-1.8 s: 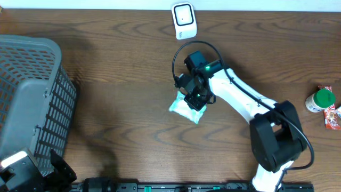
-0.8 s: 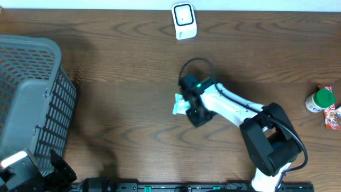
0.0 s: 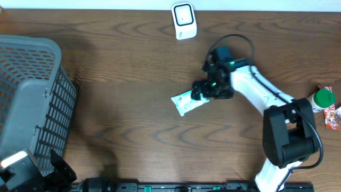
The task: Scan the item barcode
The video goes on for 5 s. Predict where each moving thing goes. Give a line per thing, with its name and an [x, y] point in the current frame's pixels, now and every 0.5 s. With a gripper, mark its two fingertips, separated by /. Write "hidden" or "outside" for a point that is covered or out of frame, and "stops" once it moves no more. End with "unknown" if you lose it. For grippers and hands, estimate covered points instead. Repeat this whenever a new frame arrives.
light teal wipes packet: [190, 102] [189, 102] [187, 102] [182, 96] [184, 75] [200, 58] [216, 42] [223, 36] [223, 37] [225, 37] [227, 37]
robot's right gripper: [192, 97]/[213, 96] [190, 100]/[209, 101] [194, 103]/[200, 103] [193, 103]/[193, 103] [196, 75]/[196, 75] [208, 24]/[208, 24] [213, 19]/[213, 19] [203, 39]/[227, 36] [217, 40]/[237, 48] [205, 41]/[228, 47] [208, 41]/[229, 49]

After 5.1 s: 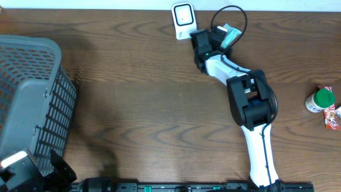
light teal wipes packet: [228, 37] [238, 34] [241, 34] [238, 34] [236, 41] [237, 48] [239, 54] [238, 55] [237, 58] [235, 65] [217, 86]
robot's right gripper: [209, 40]/[229, 49] [227, 41]/[232, 44] [214, 46]/[228, 51] [237, 15]/[237, 15] [235, 27]/[235, 27] [207, 57]/[207, 57] [185, 66]/[192, 66] [226, 28]/[250, 32] [233, 44]/[254, 49] [233, 62]/[237, 64] [199, 92]/[208, 94]

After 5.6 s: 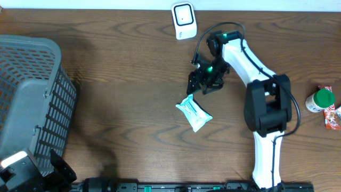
light teal wipes packet: [194, 113] [194, 113] [195, 113] [197, 121] [196, 145] [183, 133] [201, 110] [206, 107] [212, 104] [220, 101] [220, 85]
robot's right gripper: [188, 93]/[203, 93] [181, 111]/[200, 96] [185, 114]/[202, 99] [193, 121]/[196, 119] [190, 147]/[194, 146] [176, 130]/[179, 131] [197, 108]/[199, 110] [201, 104]/[203, 107] [210, 99]/[212, 102] [218, 98]/[220, 101] [219, 82]/[221, 85]

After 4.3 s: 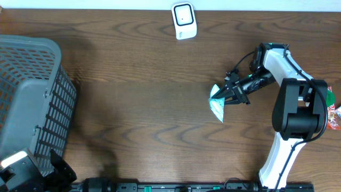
light teal wipes packet: [216, 103] [224, 97] [212, 65] [198, 25] [191, 11] [180, 13] [181, 13] [183, 13] [201, 21] [257, 43] [320, 68]
robot's right gripper: [214, 99]/[216, 102] [222, 93]/[223, 96] [208, 57]/[211, 57] [197, 15]/[200, 14] [189, 1]/[192, 0] [179, 5]/[182, 5] [182, 6]/[186, 6] [185, 4]/[188, 4] [182, 14]/[186, 14] [272, 31]/[276, 31] [339, 66]/outside

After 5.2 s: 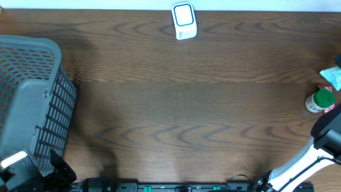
red candy bar: [329, 108] hidden hidden [331, 115] stops
robot's right gripper: outside [338, 67]/outside outside [333, 50]/outside [299, 146]/outside outside outside [271, 137]/[326, 126] [254, 107]/[294, 99] [254, 103]/[288, 100] [248, 109]/[277, 108]

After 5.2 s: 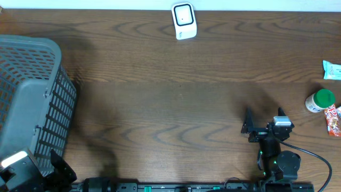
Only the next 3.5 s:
robot's left gripper: [17, 173]/[53, 152] [17, 173]/[53, 152] [37, 151]/[68, 136] [68, 113]/[92, 104] [79, 116]/[100, 107] stops

